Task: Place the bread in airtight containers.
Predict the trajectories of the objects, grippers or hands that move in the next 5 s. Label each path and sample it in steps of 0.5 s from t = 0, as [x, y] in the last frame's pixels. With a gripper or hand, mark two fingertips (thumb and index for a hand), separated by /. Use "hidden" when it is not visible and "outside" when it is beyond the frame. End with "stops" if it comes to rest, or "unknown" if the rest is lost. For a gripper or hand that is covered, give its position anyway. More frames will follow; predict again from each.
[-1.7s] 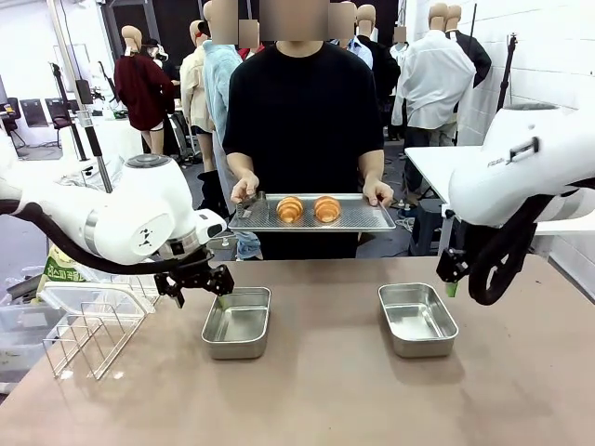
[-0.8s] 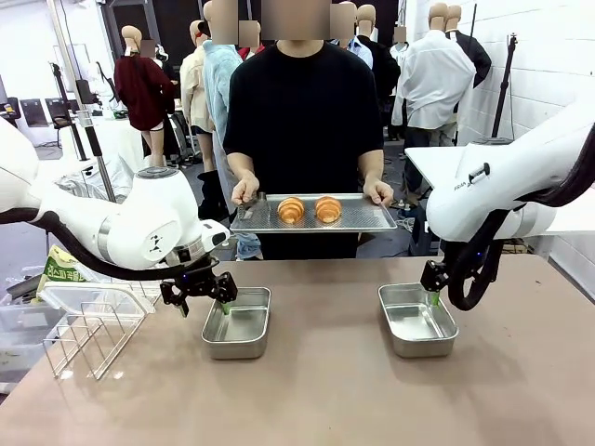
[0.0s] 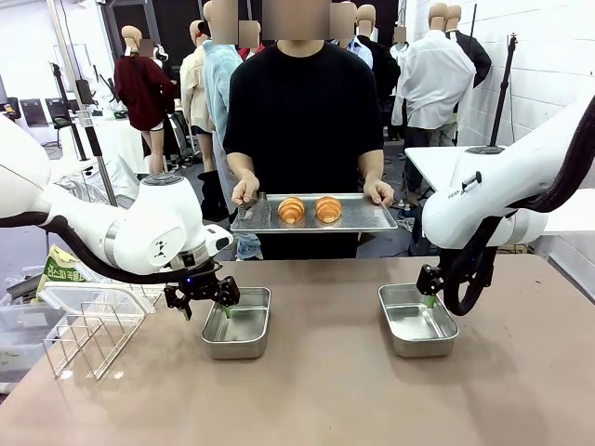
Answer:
stainless steel container: [237, 322] [237, 322] [237, 322] [237, 322] [236, 322] [233, 323] [231, 324] [230, 311] [230, 292] [231, 269] [228, 272]
stainless steel container: [417, 320] [417, 320] [417, 320] [417, 320] [419, 319] [422, 319] [422, 320] [426, 300] [431, 275] [438, 258] [441, 262]
robot's left gripper: [228, 317]/[190, 318] [229, 318]/[192, 319] [228, 316]/[190, 317] [228, 321]/[190, 322] [219, 325]/[198, 326] [211, 327]/[208, 327] [210, 326]/[209, 326] [210, 325]/[209, 325] [207, 294]/[206, 294] [207, 272]/[206, 272] [203, 277]/[202, 277]
robot's right gripper: [468, 301]/[430, 305] [465, 308]/[427, 311] [460, 309]/[422, 312] [458, 311]/[422, 313] [450, 318]/[430, 319] [439, 316]/[437, 316] [439, 316]/[438, 316] [440, 314]/[439, 314] [449, 272]/[447, 272] [454, 255]/[452, 254] [458, 266]/[457, 266]

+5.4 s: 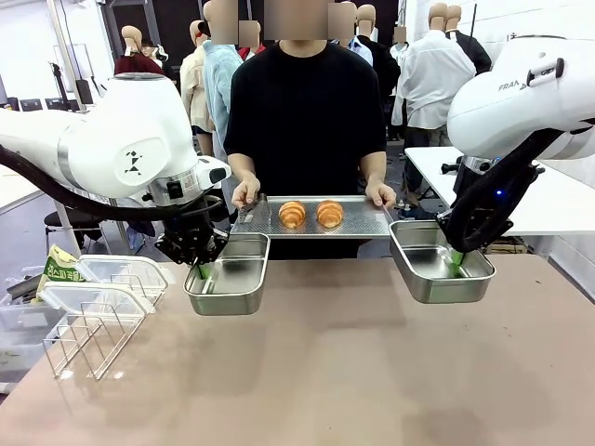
croissant: [292, 215] [290, 213] [287, 216] [285, 224] [278, 220] [257, 228] [243, 269] [241, 276] stops
croissant: [329, 214] [327, 212] [325, 214] [323, 217] [324, 220] [330, 219] [335, 220] [336, 219] [326, 213] [317, 209] [317, 207]
perforated metal tray: [314, 216] [312, 215] [310, 218] [309, 224] [311, 229] [317, 229] [322, 230] [322, 229] [313, 222] [303, 218] [303, 215]
metal tongs: [255, 210] [253, 209] [255, 202] [266, 199] [269, 198] [252, 198] [249, 201] [266, 176] [268, 203] [261, 207] [263, 204]
hand on the left: [249, 203]/[241, 207] [248, 197]/[239, 204] [266, 190]/[244, 199] [269, 186]/[254, 196] [272, 183]/[256, 193] [259, 178]/[241, 187] [258, 180]/[238, 187] [268, 168]/[251, 181] [267, 194]/[251, 204] [260, 198]/[242, 207] [262, 196]/[244, 205]
hand on the right: [379, 205]/[390, 207] [378, 205]/[389, 206] [372, 205]/[382, 205] [366, 203]/[376, 204] [366, 203]/[376, 204] [371, 203]/[381, 203] [375, 203]/[385, 203] [377, 202]/[387, 203] [367, 198]/[377, 199] [356, 196]/[366, 196] [356, 195]/[366, 195]

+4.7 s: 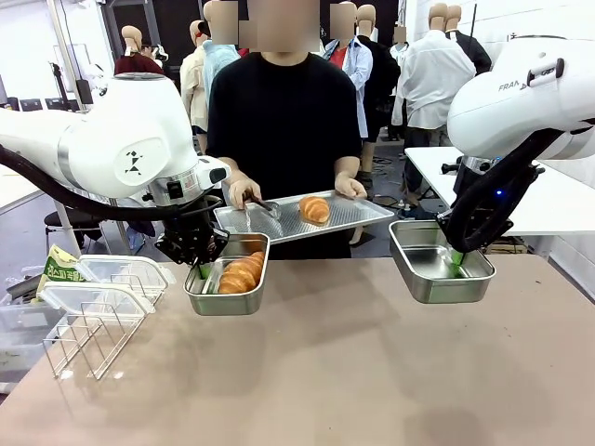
stainless steel container: [228, 274] [229, 278] [230, 283] [232, 290] [237, 300] [241, 311] [245, 315] [245, 318] [244, 321] stops
croissant: [241, 276] [242, 280] [243, 285] [245, 292] [248, 303] [252, 314] [256, 317] [255, 319] stops
croissant: [314, 209] [318, 206] [322, 203] [325, 201] stops
perforated metal tray: [300, 217] [305, 213] [310, 210] [313, 207] stops
metal tongs: [259, 207] [265, 203] [270, 198] [274, 195] stops
hand on the left: [258, 199]/[240, 208] [265, 194]/[247, 203] [271, 190]/[254, 198] [275, 187]/[259, 195] stops
hand on the right: [353, 196]/[363, 196] [358, 194]/[368, 194] [363, 192]/[373, 192] [367, 190]/[376, 191] stops
robot's left gripper: [204, 277]/[203, 277] [204, 277]/[203, 277] [204, 279]/[203, 279] [211, 289]/[210, 289] [211, 301]/[210, 301] [218, 315]/[217, 315] [222, 318]/[221, 319] [222, 320]/[221, 321] [225, 322]/[217, 323] [233, 314]/[208, 315] [238, 309]/[200, 311]

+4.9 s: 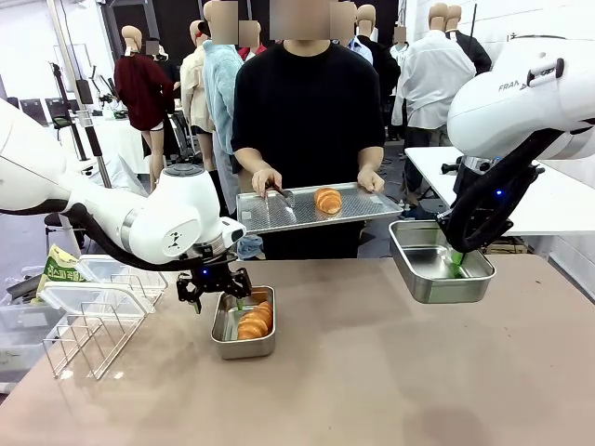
croissant: [327, 201] [327, 201] [327, 202] [327, 202] [327, 203] [328, 204] [329, 208] [347, 205] [374, 197] [409, 223] [434, 257]
perforated metal tray: [316, 207] [316, 208] [316, 208] [315, 208] [315, 209] [316, 211] [318, 217] [324, 223] [330, 225] [338, 225] [344, 225]
metal tongs: [277, 196] [277, 197] [277, 197] [277, 197] [277, 197] [277, 195] [293, 187] [318, 180] [342, 174] [375, 190] [377, 185]
hand on the left: [279, 187]/[262, 196] [279, 187]/[262, 197] [279, 188]/[262, 197] [279, 188]/[262, 197] [279, 189]/[262, 198] [278, 186]/[262, 195] [290, 176]/[275, 188] [309, 165]/[296, 178] [329, 155]/[317, 167] [359, 164]/[347, 173] [358, 159]/[346, 167]
robot's left gripper: [238, 310]/[200, 312] [238, 310]/[199, 312] [238, 310]/[199, 312] [234, 296]/[195, 295] [222, 265]/[182, 258] [222, 256]/[183, 250] stops

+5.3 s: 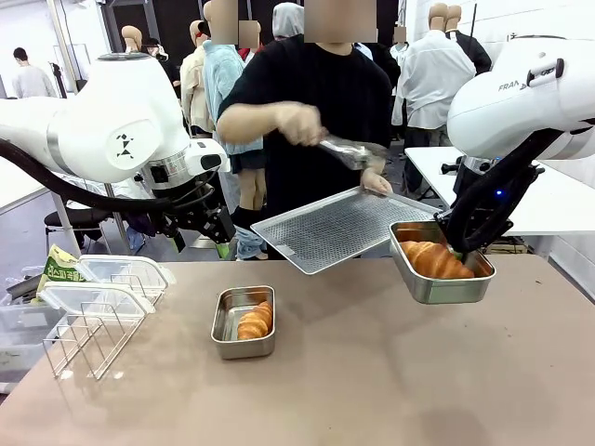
stainless steel container: [441, 262] [441, 262] [441, 262] [441, 262] [440, 278] [439, 294] [436, 306] [429, 310] [420, 315] [418, 318] [414, 317]
croissant: [435, 261] [435, 261] [435, 261] [435, 261] [435, 278] [435, 295] [432, 306] [425, 310] [416, 315] [412, 318] [406, 316]
perforated metal tray: [344, 226] [322, 217] [301, 215] [296, 208] [299, 207] [302, 207] stops
metal tongs: [346, 150] [295, 200] [278, 199] [271, 192] [273, 192] [276, 192] stops
hand on the left: [324, 135]/[313, 143] [287, 189]/[276, 198] [270, 188]/[258, 199] [264, 182]/[251, 193] [269, 182]/[255, 194] [274, 183]/[259, 194] stops
hand on the right: [384, 192]/[390, 192] [371, 193]/[378, 193] [348, 190]/[355, 190] [345, 183]/[352, 183] [349, 183]/[357, 183] [353, 184]/[361, 183] stops
robot's right gripper: [458, 262]/[457, 262] [458, 262]/[457, 262] [458, 262]/[457, 262] [458, 262]/[457, 262] [458, 263]/[456, 263] [455, 288]/[454, 288] [453, 306]/[451, 306] [446, 315]/[444, 314] [436, 314]/[434, 314] [440, 318]/[427, 317] [451, 308]/[418, 305]

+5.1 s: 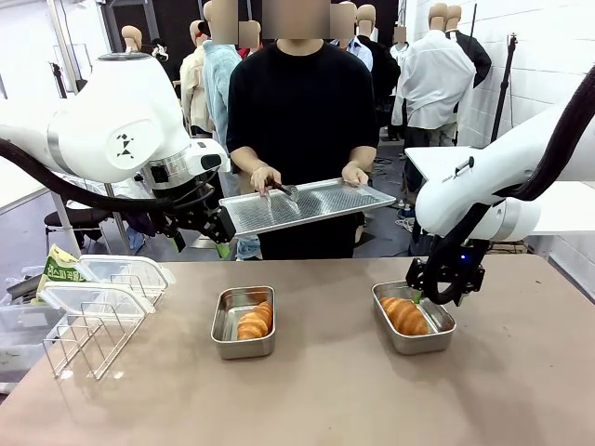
perforated metal tray: [305, 206] [306, 206] [307, 206] [307, 206] [308, 205] [320, 202] [382, 185] [458, 166] [478, 182] [497, 197] [512, 210]
metal tongs: [279, 192] [280, 192] [280, 192] [280, 192] [281, 192] [293, 190] [357, 181] [440, 171] [458, 182] [475, 194] [489, 203]
hand on the left: [278, 183]/[262, 194] [279, 183]/[263, 194] [279, 183]/[263, 194] [279, 183]/[263, 194] [280, 183]/[264, 194] [289, 181]/[276, 192] [343, 175]/[338, 186] [426, 170]/[421, 179] [439, 178]/[434, 187] [452, 186]/[448, 195] [462, 192]/[458, 202]
hand on the right: [357, 184]/[365, 183] [358, 184]/[366, 183] [359, 184]/[367, 183] [359, 184]/[367, 183] [360, 184]/[368, 183] [367, 180]/[372, 180] [398, 164]/[392, 167] [426, 152]/[421, 158] [439, 160]/[437, 166] [451, 168]/[452, 174] [461, 174]/[465, 180]
robot's left gripper: [222, 257]/[183, 251] [222, 257]/[183, 251] [222, 257]/[183, 251] [222, 257]/[183, 251] [222, 257]/[183, 251] [222, 257]/[183, 250] [223, 256]/[183, 250] [223, 256]/[183, 250] [223, 256]/[183, 250] [217, 256]/[179, 249] [138, 256]/[118, 238]
robot's right gripper: [453, 306]/[416, 302] [458, 306]/[418, 301] [459, 308]/[419, 302] [459, 307]/[418, 301] [459, 307]/[418, 301] [470, 277]/[428, 277] [476, 242]/[433, 245] [484, 217]/[439, 223] stops

